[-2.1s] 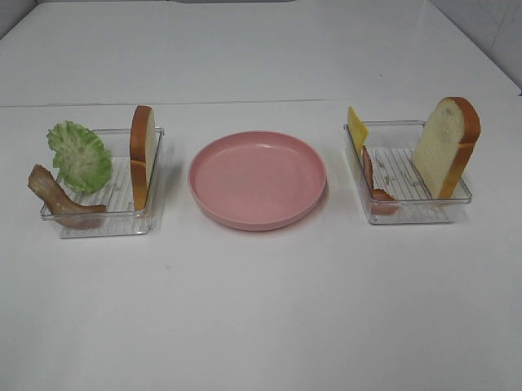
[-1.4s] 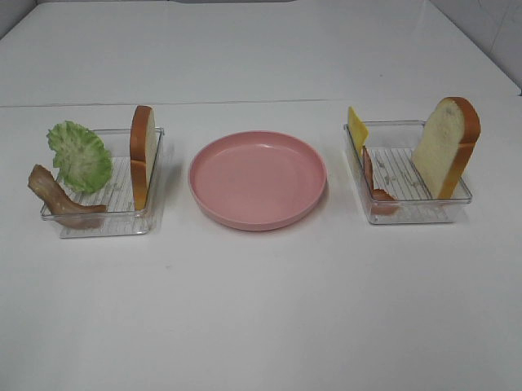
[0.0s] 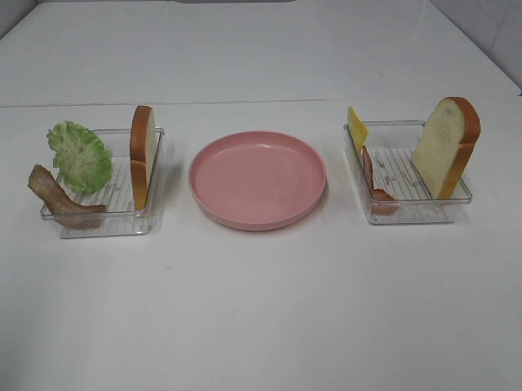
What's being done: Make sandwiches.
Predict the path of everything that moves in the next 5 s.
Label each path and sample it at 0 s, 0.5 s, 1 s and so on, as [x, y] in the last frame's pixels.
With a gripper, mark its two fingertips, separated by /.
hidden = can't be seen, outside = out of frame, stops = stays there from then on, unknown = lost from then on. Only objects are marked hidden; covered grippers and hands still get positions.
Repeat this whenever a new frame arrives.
white bread slice: [143, 157] [143, 157] [143, 157] [143, 157] [143, 157] [143, 157] [143, 157] [142, 155] [143, 137] [189, 106] [257, 136]
left gripper: outside outside outside outside [123, 99]/[184, 108] [126, 111]/[182, 120] [130, 130]/[171, 136] [132, 139]/[160, 144] [129, 105]/[154, 114] [169, 73]/[196, 82] [235, 110]/[260, 114]

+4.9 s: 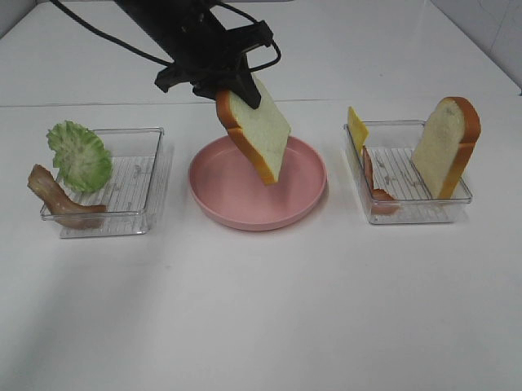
white bread slice: [254, 130] [267, 152] [271, 167] [259, 174] [243, 168] [242, 172] [247, 179] stops
left gripper: [232, 103]/[257, 108] [244, 128]/[269, 131] [243, 144]/[279, 143] [221, 156]/[267, 157] [199, 144]/[246, 154] [183, 119]/[232, 128] [158, 92]/[210, 96] [66, 70]/[124, 71] [7, 96]/[65, 98] [21, 141]/[75, 139] [43, 152]/[77, 150]

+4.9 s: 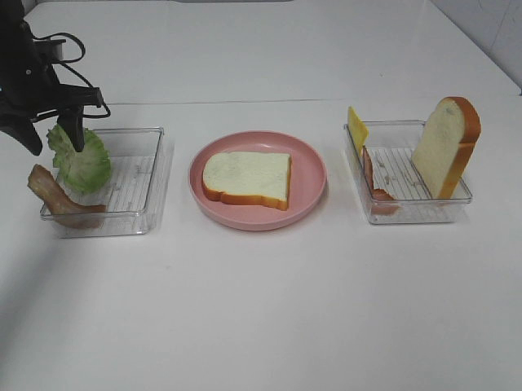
green lettuce leaf: [80, 157] [82, 158] [109, 119] [142, 79] [231, 82] [276, 123] [268, 163] [252, 168] [244, 167] stops
left gripper: [38, 155]/[80, 152] [60, 144]/[71, 145] [91, 102]/[100, 102] [128, 61]/[135, 60] [219, 63]/[226, 62] [266, 104]/[273, 102] [253, 146]/[261, 144] [235, 153]/[243, 152] [218, 154]/[245, 150] [194, 116]/[239, 112] [148, 77]/[199, 80]

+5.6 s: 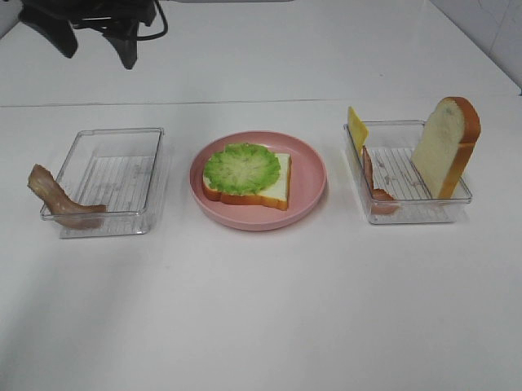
brown bacon strip: [63, 201] [63, 201] [63, 201] [66, 198] [68, 195] [76, 188] [151, 116] [198, 121] [240, 136] [248, 142] [237, 156]
left gripper: [70, 57]/[130, 68] [0, 130]/[37, 136] [0, 173]/[55, 175] [19, 173]/[57, 174] [38, 172]/[60, 173] [60, 167]/[68, 168] [137, 97]/[144, 95] [184, 106]/[191, 103] [226, 127]/[233, 124] [230, 137]/[237, 134] [210, 151]/[220, 148]

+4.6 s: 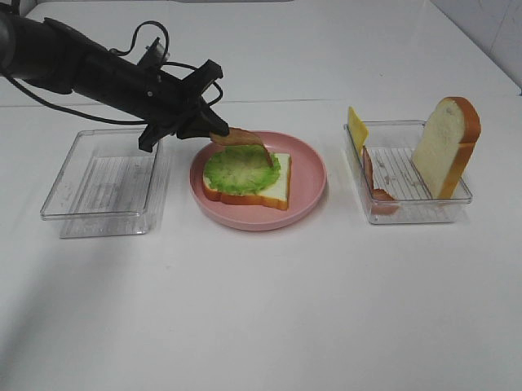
brown bacon strip: [242, 141] [235, 157] [230, 163] [229, 165] stops
left gripper: [222, 136]/[229, 133] [206, 152]/[222, 147] [179, 140]/[215, 128] [122, 86]/[171, 75] [73, 39]/[133, 29] outside outside outside outside outside outside

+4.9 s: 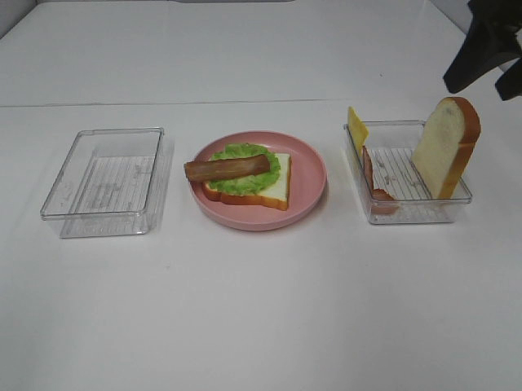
reddish bacon strip: [376, 186] [376, 186] [376, 186] [376, 184] [371, 160] [338, 116] [270, 81] [199, 96] [187, 116] [190, 127] [194, 136]
right gripper: [449, 90]/[502, 99] [368, 116]/[416, 114] [352, 148]/[392, 149] [354, 164]/[378, 164] [363, 137]/[375, 138] [340, 82]/[345, 85] [275, 38]/[279, 43] [201, 60]/[205, 65] [188, 83]/[191, 88] [190, 95]/[194, 101] [193, 103]/[196, 109]

